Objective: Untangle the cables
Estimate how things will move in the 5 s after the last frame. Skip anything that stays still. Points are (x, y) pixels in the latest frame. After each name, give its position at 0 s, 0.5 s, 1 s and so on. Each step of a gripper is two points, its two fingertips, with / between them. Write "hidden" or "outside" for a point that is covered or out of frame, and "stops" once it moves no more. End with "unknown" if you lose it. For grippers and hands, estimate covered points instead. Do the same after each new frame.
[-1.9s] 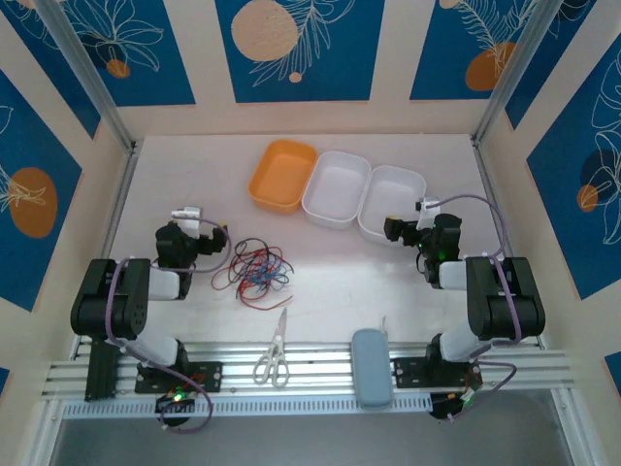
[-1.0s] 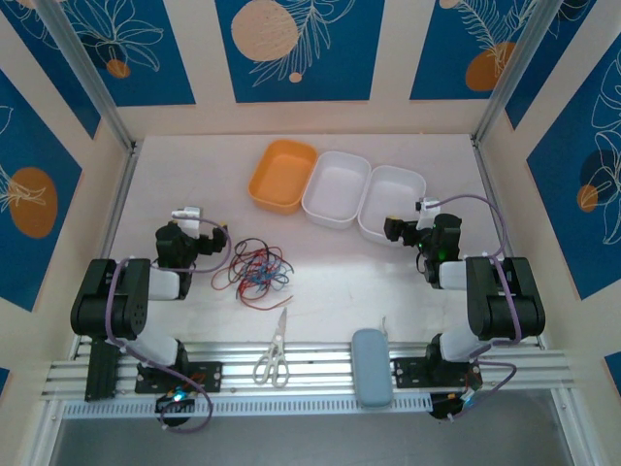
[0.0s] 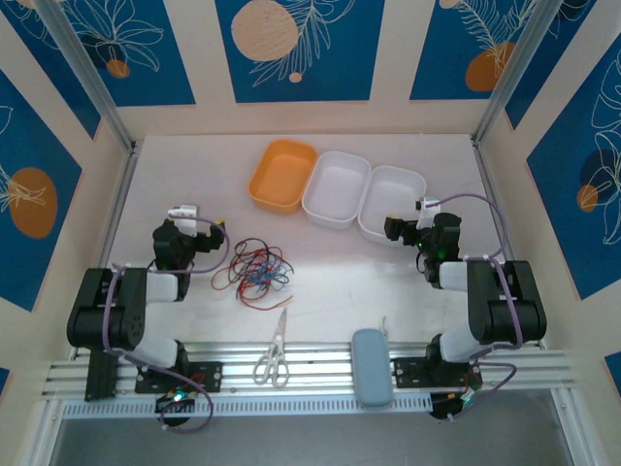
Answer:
blue cable: (264, 276) (264, 276) (264, 276) (264, 276) (264, 276) (264, 275) (269, 267) (281, 255) (285, 254) stops
blue cable: (263, 277) (263, 277) (263, 277) (263, 277) (263, 277) (263, 276) (268, 268) (278, 257) (282, 259) stops
red cable: (260, 278) (260, 278) (260, 278) (260, 278) (260, 278) (260, 278) (269, 272) (286, 261) (291, 257) stops
red cable: (248, 271) (248, 271) (248, 271) (248, 271) (248, 271) (248, 271) (255, 268) (267, 263) stops
black cable: (256, 263) (256, 263) (256, 263) (256, 263) (256, 263) (256, 263) (262, 261) (273, 259) (278, 260) stops
robot's left gripper: (185, 218)/(217, 220) (170, 213)/(204, 210) (209, 234)/(239, 231) (231, 254)/(255, 251) (231, 252)/(249, 249) (225, 243)/(245, 242) (218, 250)/(250, 249) (226, 244)/(257, 245) (248, 233)/(267, 237) (256, 245)/(272, 246) (276, 251)/(277, 251)
robot's right gripper: (392, 217)/(422, 216) (410, 202)/(445, 207) (367, 237)/(402, 238) (313, 258)/(349, 254) (282, 274)/(306, 270) (276, 263)/(289, 261) (282, 249)/(282, 249) (299, 227)/(299, 227) (304, 238)/(304, 238) (303, 246)/(303, 246) (305, 251)/(309, 251)

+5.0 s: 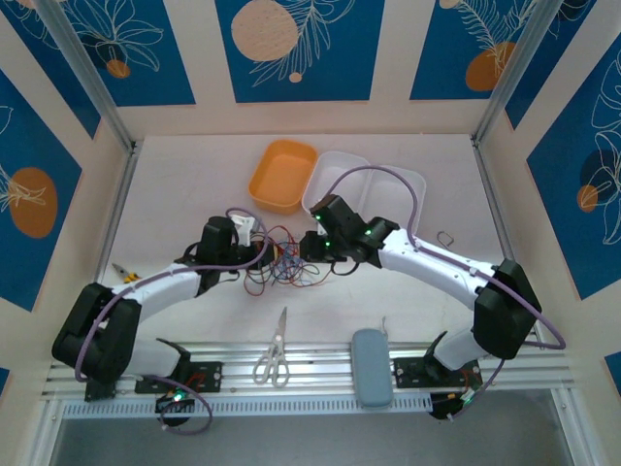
blue cable: (285, 259) (285, 259) (284, 258) (282, 253) (279, 244) (271, 223) (268, 217) (270, 224) (274, 229) (282, 230) (287, 227)
blue cable: (282, 264) (282, 264) (282, 263) (282, 258) (284, 252) (283, 246) (280, 243) (277, 246) (276, 249) (280, 250) (285, 249)
robot's left gripper: (276, 251)/(277, 251) (269, 249)/(270, 249) (271, 244)/(271, 244) (270, 238)/(270, 238) (260, 216)/(260, 217) (236, 187)/(237, 187) (237, 179)/(237, 179) (250, 187)/(250, 187) (263, 195)/(263, 195) (266, 203)/(266, 203) (231, 198)/(261, 211)
robot's right gripper: (305, 251)/(309, 251) (309, 242)/(325, 242) (296, 254)/(315, 253) (292, 254)/(309, 254) (298, 259)/(314, 259) (300, 259)/(316, 259) (298, 251)/(318, 250) (300, 242)/(322, 235) (272, 225)/(290, 213) (276, 208)/(278, 207) (286, 206)/(286, 206)

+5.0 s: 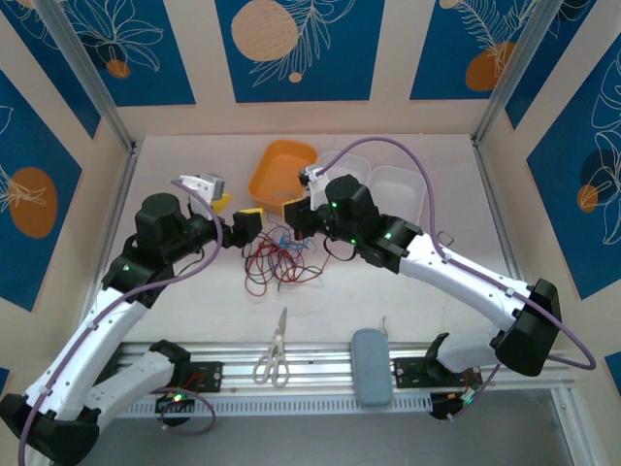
blue cable: (287, 227) (288, 225) (289, 223) (292, 222) (296, 220) (304, 216) (325, 201) (362, 179) (394, 172) (400, 164) (393, 163)
blue cable: (285, 249) (286, 249) (286, 249) (286, 249) (285, 249) (284, 249) (278, 261) (263, 281) (257, 287) stops
robot's left gripper: (231, 198)/(262, 211) (219, 226)/(252, 230) (259, 231)/(279, 241) (271, 230)/(287, 238) (279, 231)/(282, 232) (272, 241)/(274, 241) (267, 245)/(269, 245) (263, 257)/(264, 257) (259, 254)/(263, 254) (244, 248)/(264, 250) (234, 247)/(262, 250)
robot's right gripper: (286, 206)/(286, 206) (285, 209)/(286, 209) (284, 205)/(284, 205) (277, 204)/(277, 204) (279, 206)/(280, 206) (316, 189)/(316, 189) (335, 175)/(335, 175) (375, 140)/(375, 140) (400, 126)/(400, 126) (411, 130)/(411, 130) (409, 132)/(409, 133)

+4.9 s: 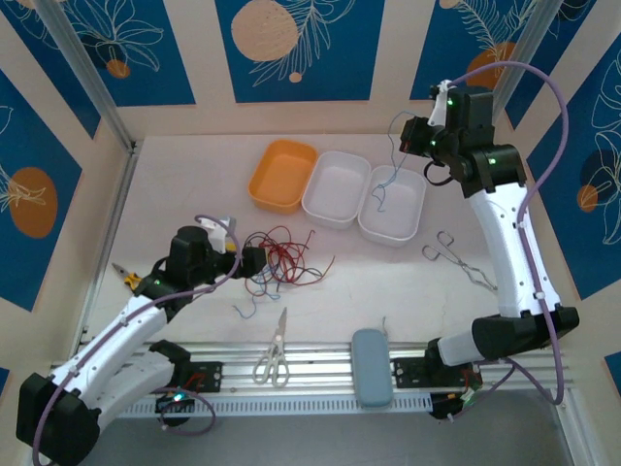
blue cable: (391, 158) (403, 184) (396, 200) (390, 216) stops
robot's left gripper: (235, 247)/(263, 251) (230, 245)/(259, 248) (230, 245)/(259, 248) (231, 246)/(260, 249) (231, 247)/(261, 250) (227, 251)/(258, 252) (225, 254)/(255, 251) (221, 256)/(251, 250) (215, 259)/(244, 249) stops
robot's right gripper: (409, 130)/(409, 130) (409, 156)/(410, 156) (399, 189)/(399, 189) (395, 205)/(402, 207) (396, 188)/(415, 193) (341, 225)/(361, 225) (297, 266)/(316, 262) (285, 265)/(301, 261) (263, 273)/(285, 267) (257, 282)/(283, 274) (269, 275)/(272, 274)

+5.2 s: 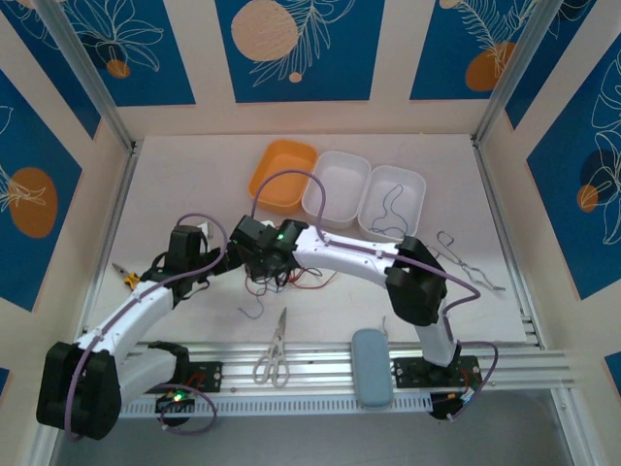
blue cable: (260, 287) (260, 280) (267, 243) (278, 209) (312, 198) (362, 200) (392, 203) (392, 206) (388, 209) (385, 213) (385, 215)
robot's left gripper: (214, 262)/(241, 251) (218, 261)/(245, 251) (220, 255)/(246, 245) (227, 246)/(251, 239) (227, 246)/(251, 240) (227, 248)/(251, 242) stops
robot's right gripper: (266, 267)/(267, 267) (262, 253)/(262, 253) (267, 219)/(267, 219) (281, 194)/(281, 194) (317, 171)/(317, 171) (372, 171)/(372, 171) (413, 167)/(413, 167) (408, 174)/(408, 174) (386, 183)/(386, 183) (378, 197)/(383, 197) (382, 204)/(393, 205)

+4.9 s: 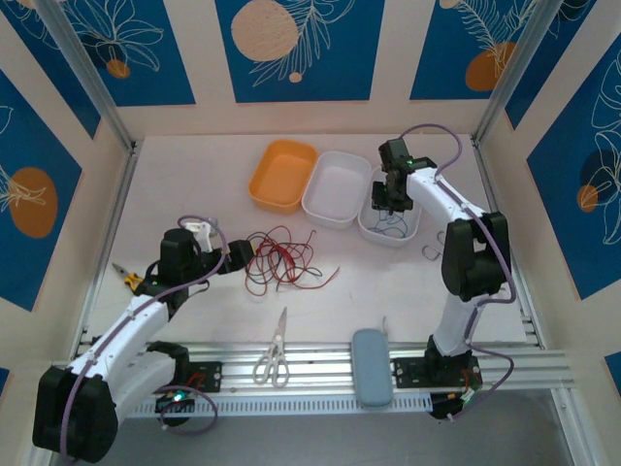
red cable: (294, 261) (294, 261) (294, 261) (294, 261) (294, 261) (289, 256) (286, 247) (284, 235) (282, 218) (294, 194) (324, 169)
robot's left gripper: (227, 252)/(251, 246) (226, 252)/(250, 246) (225, 254)/(250, 246) (227, 258)/(252, 249) (230, 255)/(255, 248) (229, 250)/(256, 244) (234, 247)/(258, 244) (241, 242)/(265, 242) (237, 244)/(262, 243) (231, 244)/(258, 242) (231, 245)/(257, 243)
robot's right gripper: (381, 206)/(391, 207) (385, 216)/(402, 217) (347, 232)/(367, 232) (310, 258)/(329, 259) (309, 257)/(314, 257) (303, 249)/(303, 249) (294, 233)/(294, 233) (291, 216)/(291, 216) (288, 196)/(288, 196) (302, 169)/(302, 169) (343, 143)/(343, 143)

